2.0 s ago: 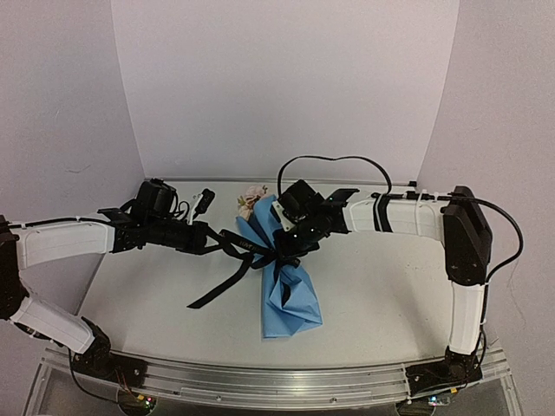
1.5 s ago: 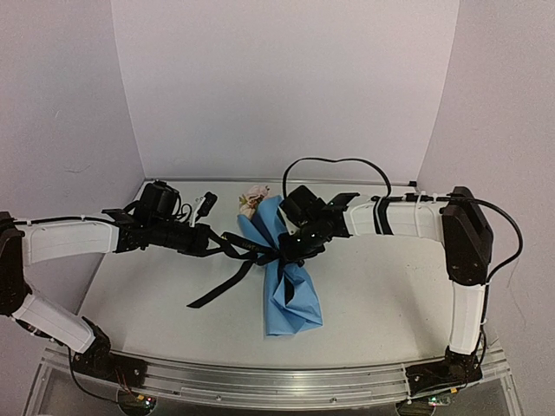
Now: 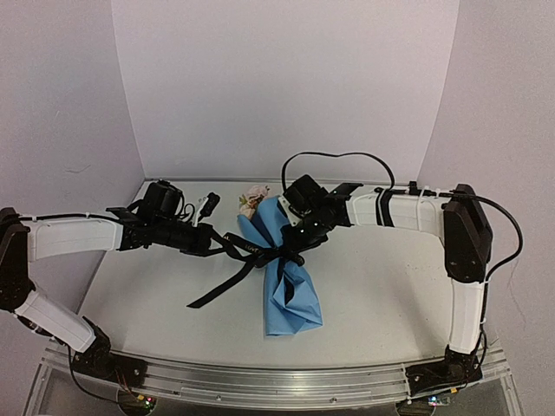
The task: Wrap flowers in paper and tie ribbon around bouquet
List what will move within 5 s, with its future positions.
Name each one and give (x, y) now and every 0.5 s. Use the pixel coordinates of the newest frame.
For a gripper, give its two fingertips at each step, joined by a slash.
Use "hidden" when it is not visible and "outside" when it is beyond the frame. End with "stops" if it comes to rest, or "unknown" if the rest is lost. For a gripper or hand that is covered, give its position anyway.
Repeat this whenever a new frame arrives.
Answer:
black printed ribbon: (255, 263) (255, 263) (258, 261) (262, 260) (265, 259) (265, 259) (266, 259) stops
left gripper: (231, 245)/(230, 249) (231, 245)/(230, 249) (232, 243)/(231, 246) (234, 240)/(233, 244) (235, 238)/(234, 242) (236, 237)/(235, 241) (241, 237)/(240, 240) (256, 240)/(255, 244) (262, 245)/(261, 248) stops
right gripper: (285, 249)/(290, 252) (287, 249)/(291, 252) (294, 247)/(298, 251) (301, 246)/(306, 249) (305, 245)/(310, 248) (289, 243)/(295, 248) (292, 227)/(301, 234) (297, 240)/(304, 247) (307, 244)/(324, 251) (301, 245)/(314, 263) (304, 257)/(308, 263)

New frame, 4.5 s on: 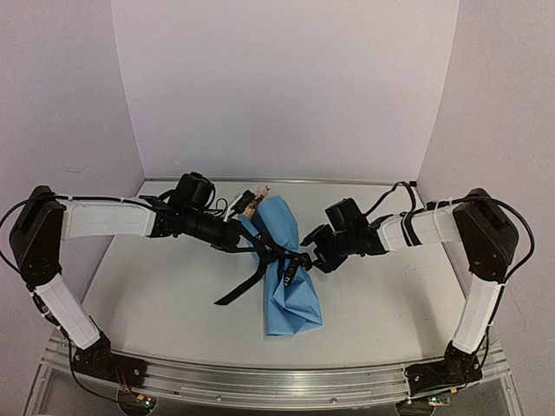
left gripper: (262, 246)/(261, 250) (262, 246)/(261, 250) (262, 247)/(261, 250) (270, 245)/(269, 249) (281, 237)/(280, 248) (286, 234)/(285, 244) (287, 234)/(285, 242) (287, 233)/(285, 240) (285, 227)/(282, 235) (274, 210)/(268, 217) (267, 206)/(260, 212)
right gripper: (301, 244)/(314, 263) (304, 256)/(309, 263) (303, 241)/(306, 246) (292, 219)/(295, 224) (277, 215)/(281, 220) (278, 211)/(285, 219) (290, 216)/(299, 226) (306, 227)/(316, 238) (305, 240)/(315, 252) (303, 250)/(312, 263) (304, 259)/(312, 272)

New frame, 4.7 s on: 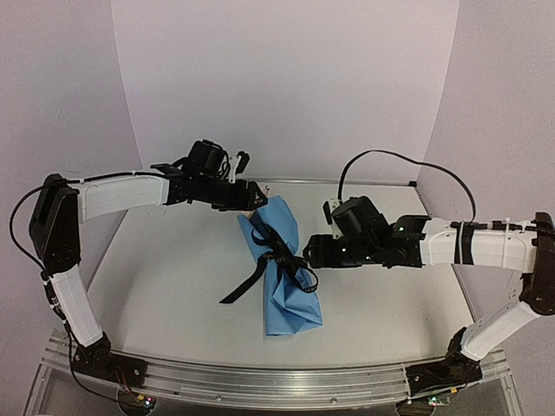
left gripper: (268, 200)/(260, 207) (266, 211)/(261, 217) (265, 221)/(261, 226) (262, 228)/(259, 233) (258, 231)/(256, 236) (254, 233)/(253, 239) (249, 234)/(248, 240) stops
right gripper: (304, 253)/(312, 267) (305, 264)/(313, 276) (307, 276)/(313, 285) (308, 277)/(313, 285) (309, 267)/(314, 274) (310, 256)/(315, 263) (315, 257)/(319, 264) (321, 263)/(325, 269) (321, 276)/(326, 284) (313, 268)/(318, 275) (308, 262)/(313, 268)

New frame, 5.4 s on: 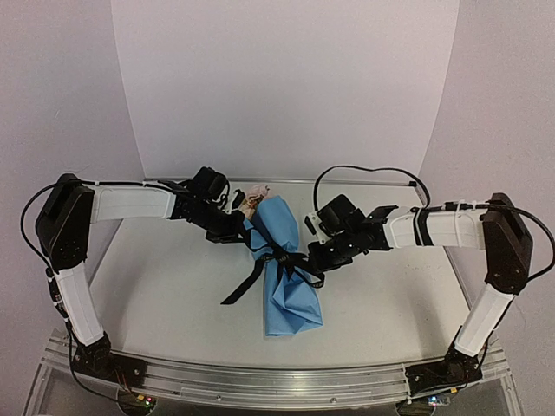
blue paper wrapped bouquet: (280, 264) (291, 265) (298, 267) stops
black printed ribbon: (275, 261) (284, 261) (291, 262) (291, 262) (291, 261) (285, 260) stops
left gripper: (248, 234)/(246, 239) (247, 234)/(245, 239) (247, 233)/(245, 238) (250, 235)/(248, 240) (252, 234)/(250, 239) (255, 233)/(253, 238) (258, 233)/(256, 238) stops
right gripper: (310, 263)/(315, 270) (322, 259)/(327, 265) (328, 261)/(332, 267) (330, 270)/(335, 278) (332, 269)/(336, 276) (312, 241)/(316, 246) (300, 227)/(305, 231) (304, 232)/(309, 236) (310, 244)/(316, 251) (297, 254)/(303, 262) (298, 255)/(304, 261)

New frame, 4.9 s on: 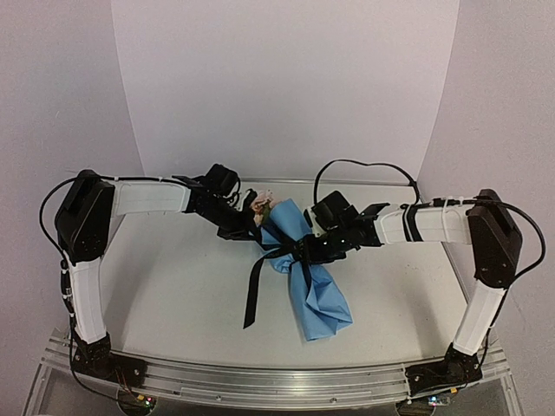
left gripper: (260, 234)/(258, 239) (266, 227)/(263, 231) (268, 227)/(262, 233) (267, 233)/(257, 241) (266, 238)/(253, 249) (265, 241)/(257, 250) (264, 244)/(261, 251) (256, 238)/(254, 242) (258, 230)/(254, 235) (259, 233)/(249, 242) (262, 234)/(252, 244)
right gripper: (298, 255)/(304, 261) (299, 255)/(304, 261) (299, 255)/(305, 261) (300, 254)/(305, 260) (300, 254)/(305, 260) (300, 254)/(306, 260) (301, 254)/(306, 260) (311, 258)/(316, 264) (318, 265)/(322, 271) (323, 271)/(328, 277) (326, 272)/(330, 277)

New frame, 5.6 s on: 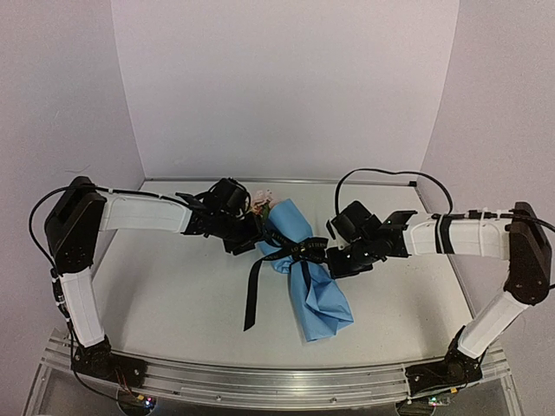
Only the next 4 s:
left gripper: (265, 234)/(255, 248) (271, 234)/(263, 245) (278, 234)/(270, 242) (282, 238)/(275, 245) (285, 241)/(279, 247) stops
right gripper: (329, 273)/(333, 278) (334, 276)/(338, 282) (340, 279)/(344, 286) (347, 282)/(350, 291) (350, 284)/(353, 293) (350, 285)/(353, 294) (347, 287)/(351, 297) (337, 270)/(343, 279) (326, 247)/(334, 254)

